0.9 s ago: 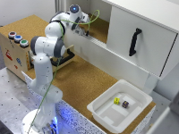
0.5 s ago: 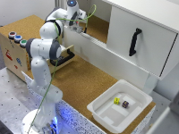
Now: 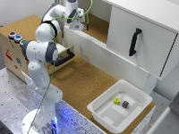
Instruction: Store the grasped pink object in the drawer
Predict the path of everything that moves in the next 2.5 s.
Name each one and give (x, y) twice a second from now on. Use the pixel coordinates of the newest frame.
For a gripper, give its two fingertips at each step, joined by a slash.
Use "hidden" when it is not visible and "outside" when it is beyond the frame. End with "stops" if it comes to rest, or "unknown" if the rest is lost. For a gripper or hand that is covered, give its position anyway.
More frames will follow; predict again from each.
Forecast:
pink cube: hidden (70, 31) (64, 36) (59, 42) (56, 46) (56, 48)
gripper: (75, 23)/(71, 23) (74, 29)/(70, 29) (67, 33)/(64, 34) (62, 40)/(59, 40) (58, 44)/(55, 45) (58, 45)/(55, 46)

